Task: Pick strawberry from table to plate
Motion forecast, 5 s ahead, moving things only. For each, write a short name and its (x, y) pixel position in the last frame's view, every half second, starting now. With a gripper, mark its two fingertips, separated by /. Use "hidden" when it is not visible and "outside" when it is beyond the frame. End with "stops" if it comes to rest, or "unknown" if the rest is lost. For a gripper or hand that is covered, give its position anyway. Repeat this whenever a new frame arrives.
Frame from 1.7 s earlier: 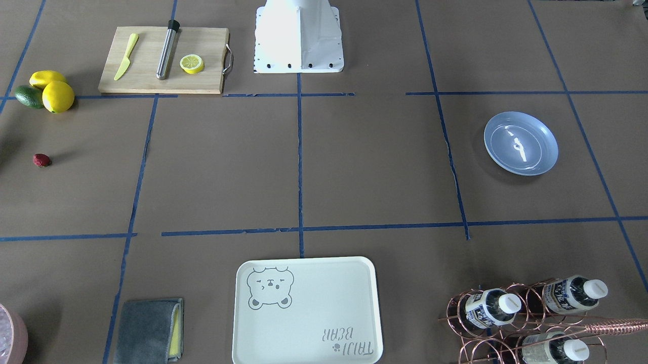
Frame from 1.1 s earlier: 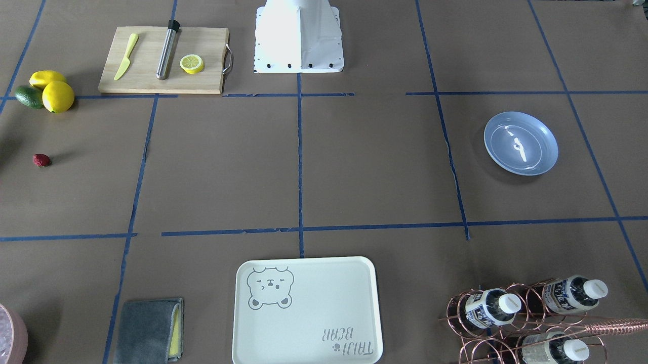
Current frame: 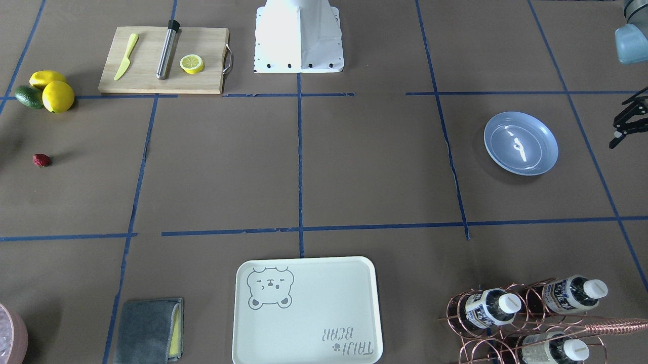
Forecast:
blue plate: (520, 144) (520, 144) (520, 144) (519, 144) (509, 144) (470, 147) (399, 151) (327, 151) (300, 150) stops
robot's left gripper: outside/(619, 149) (617, 174)/(582, 149) (581, 168)/(560, 159) (567, 162)/(551, 156) (554, 157)/(552, 156) (520, 160)/(519, 160) (412, 171)/(411, 170) (344, 166)/(343, 166) (336, 161)/(329, 158) (374, 167)/(342, 153) (483, 171)/(445, 160)
robot's right gripper: outside outside outside outside outside outside outside outside outside outside (4, 153)/outside

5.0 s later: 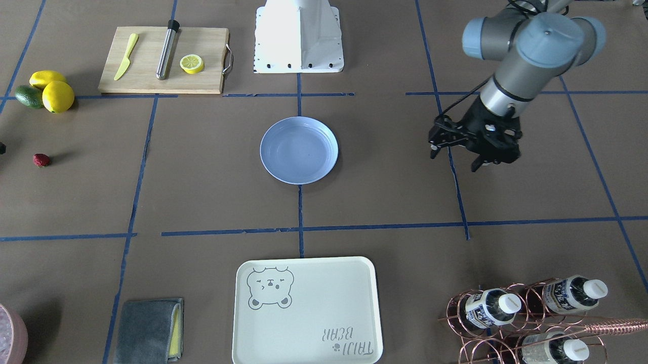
red strawberry: (42, 160) (42, 160) (42, 160) (42, 160) (42, 160) (42, 160) (42, 160) (103, 156) (182, 152) (262, 148) (288, 150)
robot's left gripper: (470, 171)/(433, 158) (621, 176)/(575, 168) outside outside outside outside outside stops
robot's right gripper: (2, 153)/outside (11, 152)/outside (12, 153)/outside (11, 151)/outside (40, 144)/outside (55, 156)/(20, 168) (57, 156)/(29, 165) (63, 160)/(50, 165) (150, 165)/(137, 170) (270, 150)/(257, 153) (307, 151)/(294, 153)

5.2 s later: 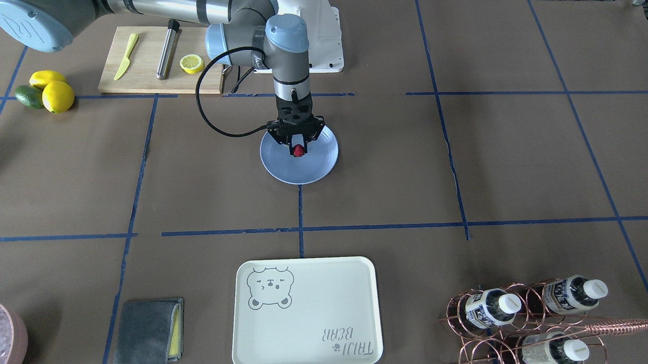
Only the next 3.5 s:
robot's right gripper: (307, 153)/(294, 154) (317, 149)/(289, 152) (275, 161)/(237, 169) (115, 182)/(69, 197) outside outside outside outside

